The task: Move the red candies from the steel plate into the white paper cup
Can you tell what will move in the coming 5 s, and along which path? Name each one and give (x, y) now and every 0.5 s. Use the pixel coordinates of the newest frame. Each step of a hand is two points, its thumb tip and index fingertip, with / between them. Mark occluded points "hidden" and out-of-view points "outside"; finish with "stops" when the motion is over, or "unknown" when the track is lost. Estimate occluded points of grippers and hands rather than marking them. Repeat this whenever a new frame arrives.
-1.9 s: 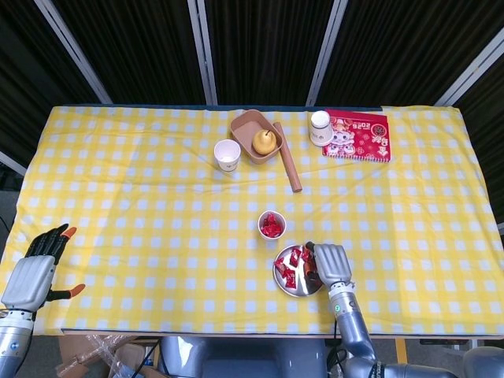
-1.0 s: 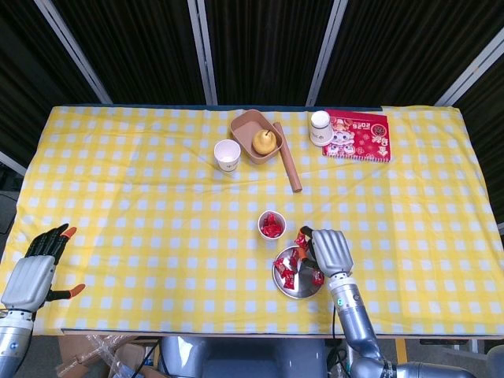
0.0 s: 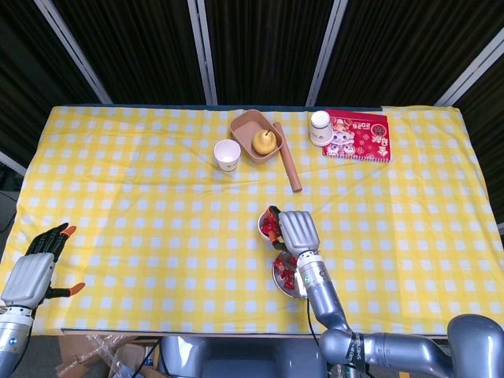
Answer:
red wrapped candy: hidden hidden hidden hidden hidden (317, 277) (317, 276) (317, 276) (315, 272) (302, 254) (280, 235)
right robot hand: (271, 232)/(267, 213) (273, 234)/(270, 211) (292, 264)/(288, 241) (297, 281)/(292, 258) (302, 283)/(297, 258) (313, 283)/(306, 261) (315, 283)/(310, 262) (316, 283)/(311, 264) (312, 279)/(309, 262) (300, 261)/(298, 245) (277, 242)/(275, 228)

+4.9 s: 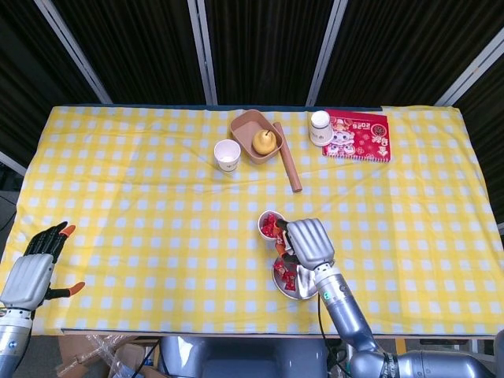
red wrapped candy: (280, 238) (276, 226) stops
red wrapped candy: (290, 281) (290, 281) (290, 281) (290, 281) (290, 281) (290, 281) (290, 281) (292, 282) (294, 280) (296, 264) (279, 232)
right robot hand: (278, 245)/(276, 230) (275, 232)/(273, 218) (276, 226)/(272, 210) (283, 235)/(278, 215) (294, 268)/(289, 246) (292, 288)/(283, 264) (292, 289)/(286, 266) (293, 291)/(289, 271) (294, 287)/(291, 272) (297, 269)/(295, 255) (280, 239)/(276, 224)

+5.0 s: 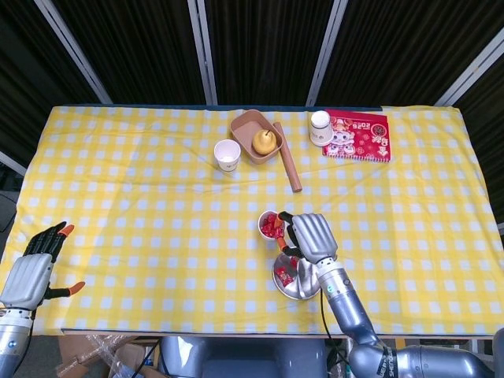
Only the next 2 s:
red wrapped candy: (279, 232) (279, 224) (281, 220) stops
right robot hand: (280, 239)/(276, 224) (278, 231)/(274, 216) (278, 227)/(274, 212) (293, 229)/(287, 210) (361, 254)/(359, 212)

